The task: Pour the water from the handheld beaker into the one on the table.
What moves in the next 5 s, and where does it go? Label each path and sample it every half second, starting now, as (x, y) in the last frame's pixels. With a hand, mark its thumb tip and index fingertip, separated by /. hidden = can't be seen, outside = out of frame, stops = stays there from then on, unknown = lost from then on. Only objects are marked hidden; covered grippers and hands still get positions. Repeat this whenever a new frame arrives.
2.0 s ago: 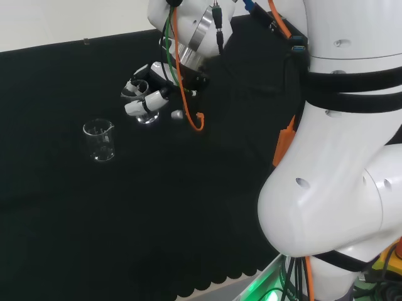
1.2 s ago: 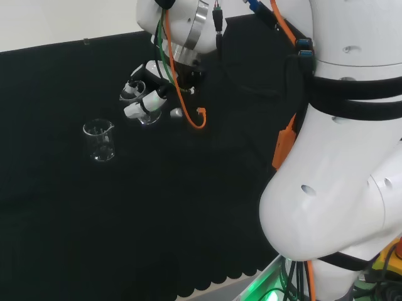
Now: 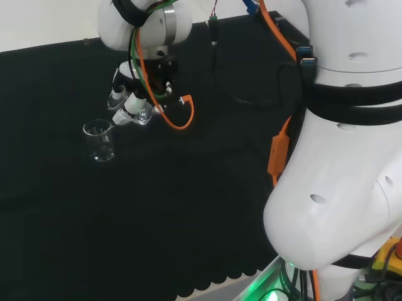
clear glass beaker: (129, 105) (127, 107) (126, 111) (126, 113) (125, 114) (124, 114) (122, 114) (120, 114) stops
black and white robot hand: (116, 121)/(116, 97) (114, 123)/(112, 99) (115, 128)/(111, 103) (115, 131)/(110, 105) (116, 133)/(109, 106) (115, 132)/(108, 106) (114, 132)/(107, 106) stops

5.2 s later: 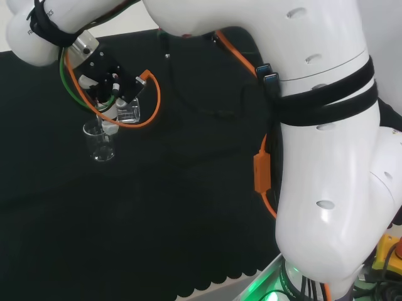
clear glass beaker: (118, 114) (118, 113) (117, 113) (117, 113) (117, 113) (117, 113) (116, 112) (116, 111) (114, 111) (111, 111) (110, 111)
black and white robot hand: (111, 132)/(105, 105) (112, 132)/(104, 105) (112, 132)/(104, 105) (112, 132)/(103, 106) (112, 132)/(103, 106) (112, 132)/(103, 106) (111, 131)/(102, 105) (111, 130)/(102, 105) (109, 130)/(100, 105) (107, 130)/(97, 105) (107, 131)/(97, 106)

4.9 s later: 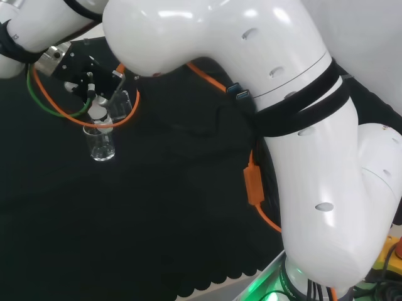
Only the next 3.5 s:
clear glass beaker: (111, 111) (110, 112) (112, 116) (112, 112) (112, 108) (112, 103) (114, 97) (116, 96)
black and white robot hand: (107, 130)/(97, 105) (107, 132)/(96, 107) (112, 137)/(99, 112) (109, 133)/(98, 107) (107, 128)/(97, 102) (104, 124)/(97, 97) (105, 116)/(99, 89) (106, 115)/(102, 88)

